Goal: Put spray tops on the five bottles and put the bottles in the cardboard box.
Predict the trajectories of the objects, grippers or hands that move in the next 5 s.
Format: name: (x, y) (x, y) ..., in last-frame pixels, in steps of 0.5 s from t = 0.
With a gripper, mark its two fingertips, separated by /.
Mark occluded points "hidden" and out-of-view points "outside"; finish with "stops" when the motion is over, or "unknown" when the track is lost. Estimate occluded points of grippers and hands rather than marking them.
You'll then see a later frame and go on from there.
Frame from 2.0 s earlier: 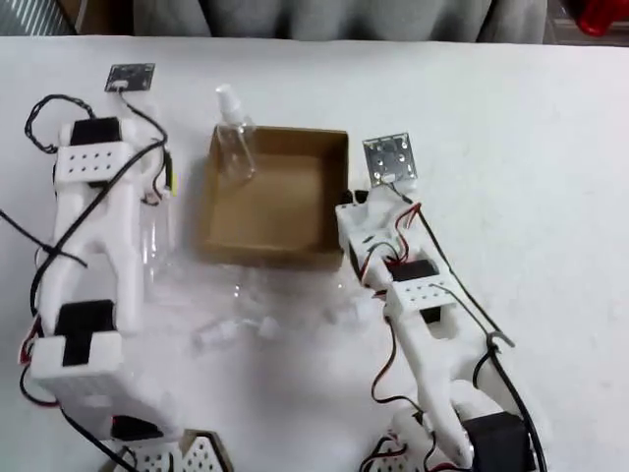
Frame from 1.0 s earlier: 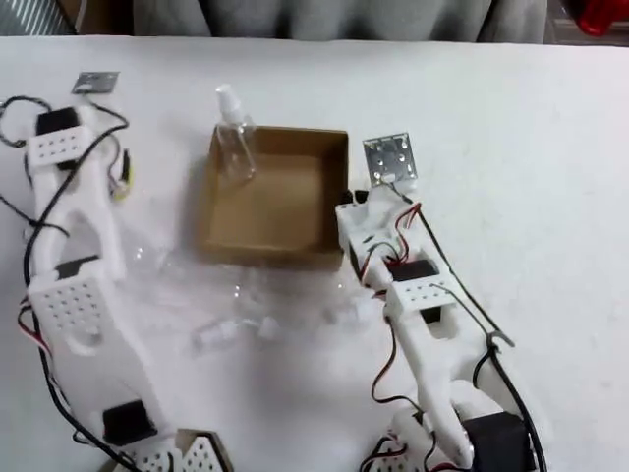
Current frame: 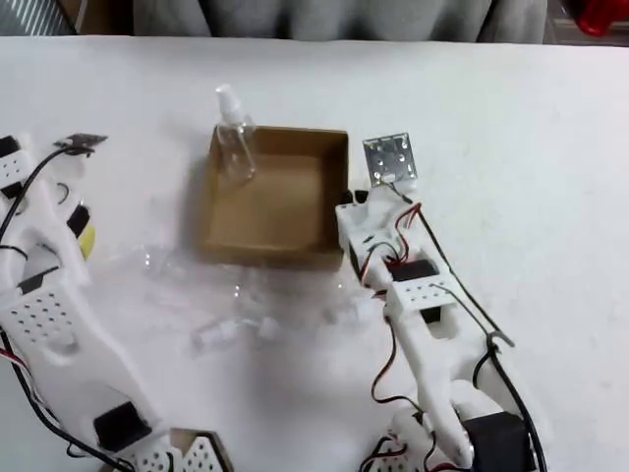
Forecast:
clear plastic bottle: (121, 270) (120, 280) (120, 282) (120, 282) (120, 282) (120, 284) (107, 268) (90, 241) (84, 236) (34, 241) (7, 250)
left gripper: (84, 260)/(55, 265) (73, 269)/(47, 275) (76, 273)/(51, 267) (100, 269)/(67, 260) (126, 278)/(90, 257) (136, 280)/(102, 257) (136, 271)/(101, 248) (132, 248)/(90, 223) (133, 244)/(86, 218) (71, 247)/(24, 228) (42, 253)/(0, 237)
right gripper: (347, 191)/(359, 190) (347, 191)/(359, 190) (347, 191)/(359, 190) (347, 191)/(359, 190) (347, 191)/(359, 190) (347, 191)/(359, 190) (348, 193)/(359, 192) (340, 224)/(350, 219) (277, 339)/(283, 326) (254, 379)/(255, 354) (232, 361)/(231, 338)

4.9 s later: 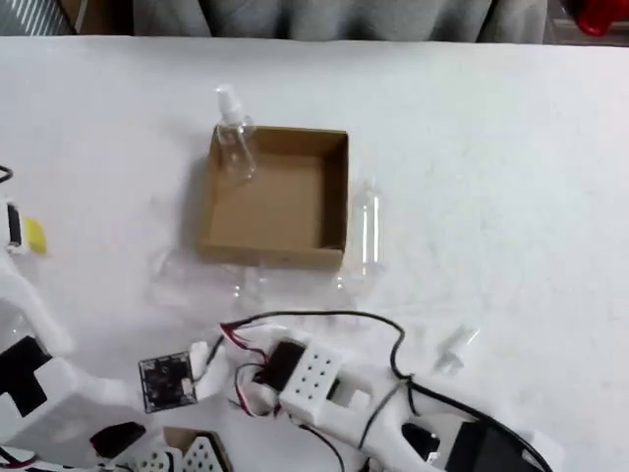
clear plastic bottle: (8, 250) (6, 250) (6, 250) (46, 234) (89, 215) (147, 229) (177, 241) (181, 257) (183, 265) stops
white spray top: hidden hidden hidden hidden (385, 175) (406, 114) (319, 104) (270, 112) (231, 123) (200, 137) (184, 155)
left gripper: (42, 253)/(0, 237) (39, 254)/(0, 238) (39, 254)/(0, 238) (80, 222)/(32, 213) (122, 193)/(71, 190) (187, 195)/(136, 190) (218, 206)/(164, 194) (230, 225)/(173, 208) (235, 234)/(178, 214) (236, 237)/(179, 216) (236, 239)/(180, 216)
right gripper: (234, 366)/(234, 340) (222, 344)/(221, 327) (220, 324)/(225, 309) (294, 234)/(312, 225) (368, 157)/(392, 152) (390, 91)/(420, 88) (312, 82)/(350, 69) (257, 102)/(298, 77) (213, 116)/(251, 89) (176, 127)/(206, 105) (159, 142)/(185, 125)

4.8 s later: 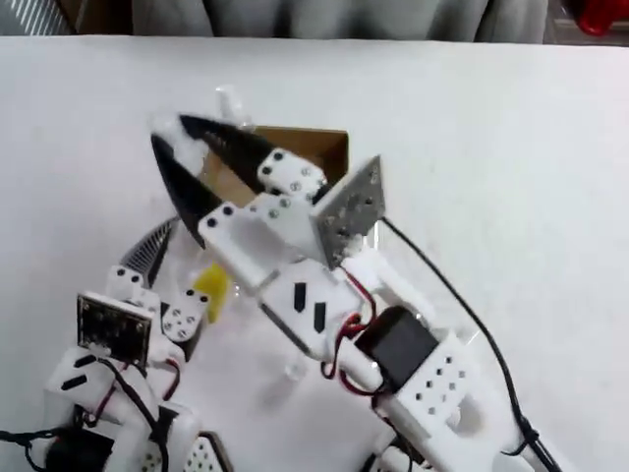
clear plastic bottle: (183, 267) (183, 267) (183, 267) (185, 267) (187, 267) (187, 267) (187, 267) (187, 267) (187, 267) (178, 259) (169, 241)
white spray top: (181, 146) (189, 169) (197, 186) (203, 193) (209, 199) (210, 201) (209, 200) (206, 200) (204, 202) (183, 193) (156, 169)
left gripper: (236, 239)/(180, 216) (237, 239)/(181, 216) (237, 239)/(182, 217) (239, 239)/(184, 217) (240, 239)/(185, 218) (239, 238)/(184, 218) (237, 236)/(181, 217) (237, 235)/(181, 217) (236, 233)/(180, 217) (223, 220)/(164, 212) (206, 196)/(145, 198)
right gripper: (153, 133)/(180, 115) (167, 155)/(193, 140) (180, 169)/(205, 156) (192, 172)/(217, 157) (204, 175)/(228, 159) (236, 162)/(254, 149) (280, 138)/(288, 131) (232, 157)/(239, 151) (234, 169)/(244, 165) (245, 193)/(257, 190) (259, 236)/(271, 231)

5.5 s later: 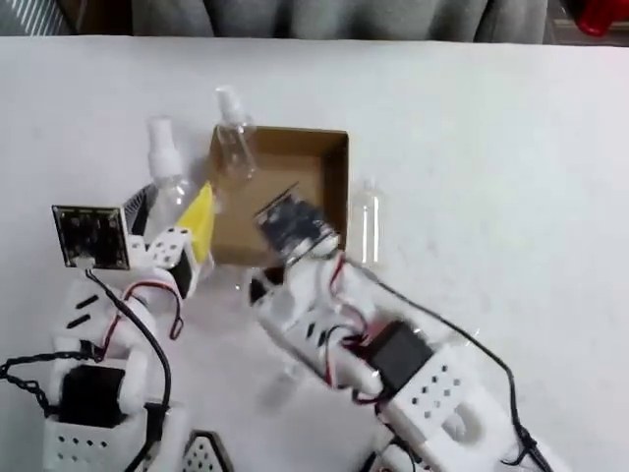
clear plastic bottle: (178, 225) (184, 207) (209, 213) (212, 229) (209, 235) (211, 236) (210, 237) (205, 229) (201, 214) (215, 195) (221, 188)
white spray top: (163, 149) (163, 127) (192, 132) (194, 150) (191, 159) (194, 158) (191, 164) (184, 160) (180, 147) (204, 126) (214, 122)
left gripper: (209, 181)/(153, 183) (210, 160)/(157, 163) (237, 173)/(183, 167) (245, 186)/(182, 181) (244, 190)/(179, 186) (246, 192)/(181, 188) (244, 192)/(179, 190) (237, 185)/(172, 186) (231, 171)/(169, 175) (245, 155)/(191, 158) (251, 151)/(199, 154)
right gripper: (253, 278)/(265, 269) (207, 311)/(215, 302) (194, 306)/(202, 293) (209, 288)/(219, 272) (219, 280)/(229, 265) (196, 304)/(207, 285) (215, 283)/(225, 268) (244, 264)/(253, 254) (273, 248)/(281, 245) stops

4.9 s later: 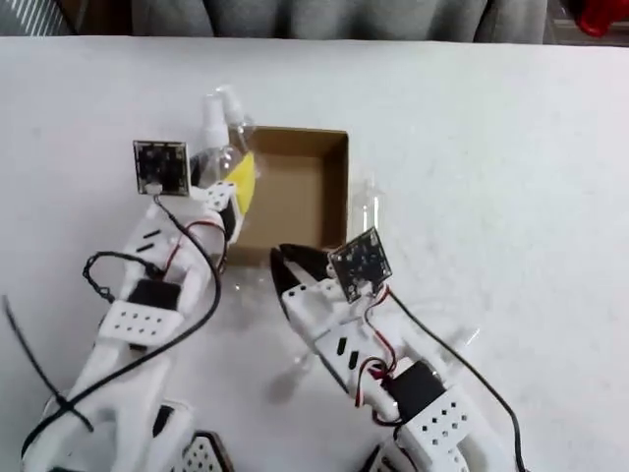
clear plastic bottle: (221, 189) (220, 187) (218, 184) (216, 182) (224, 179) (230, 177) (232, 176) (233, 176) (233, 178) stops
white spray top: (214, 122) (212, 121) (210, 120) (207, 119) (218, 119) (225, 116) (230, 115) (232, 115) (232, 117) (229, 118) (226, 120)
left gripper: (252, 151)/(200, 154) (249, 148)/(198, 152) (246, 146)/(197, 150) (243, 143)/(196, 147) (252, 145)/(206, 147) (258, 142)/(212, 144) (261, 142)/(215, 144) (262, 141)/(216, 144) (262, 143)/(216, 145) (259, 144)/(214, 146) (258, 146)/(212, 148)

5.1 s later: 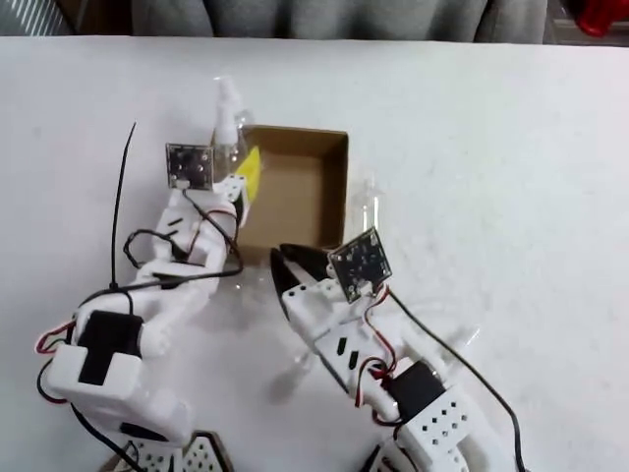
white spray top: (226, 120) (226, 127) (225, 133) (225, 140) stops
clear plastic bottle: (207, 281) (207, 281) (207, 281) (207, 281) (207, 281) (207, 281) (207, 281) (207, 281) (207, 281) (205, 287) (198, 308)
left gripper: (258, 147)/(211, 148) (262, 153)/(212, 152) (266, 159)/(212, 156) (270, 165)/(212, 160) (264, 188)/(205, 180) (257, 211)/(198, 199) (211, 208)/(182, 204) (194, 203)/(171, 201) (187, 218)/(163, 215) (178, 252)/(153, 245) (160, 290)/(138, 280)

